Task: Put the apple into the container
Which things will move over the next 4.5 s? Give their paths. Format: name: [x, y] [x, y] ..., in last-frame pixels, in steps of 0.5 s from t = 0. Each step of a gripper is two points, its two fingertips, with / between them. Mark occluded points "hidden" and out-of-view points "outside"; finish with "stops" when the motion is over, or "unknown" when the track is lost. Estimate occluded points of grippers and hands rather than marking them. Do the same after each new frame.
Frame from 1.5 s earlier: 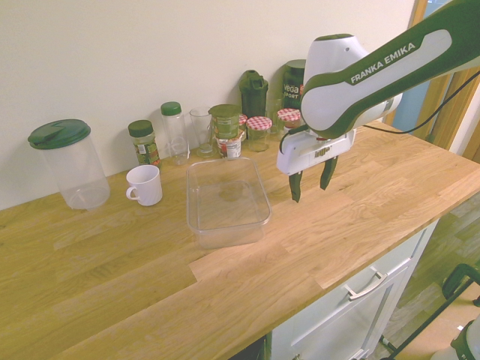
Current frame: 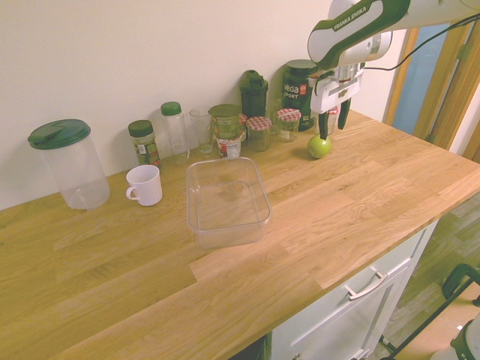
green apple: [319, 146] [319, 146] [319, 146] [314, 141] [298, 125] [259, 136] [230, 168] [226, 182] [228, 186] [229, 189]
robot gripper: [324, 139]/[341, 128] [318, 147]/[334, 136] [311, 155]/[327, 144] [306, 152]/[322, 140] [289, 136]/[306, 125] [250, 150]/[269, 136] [220, 182]/[240, 166] [217, 195]/[237, 179] [219, 199]/[239, 184] [220, 201]/[241, 186]

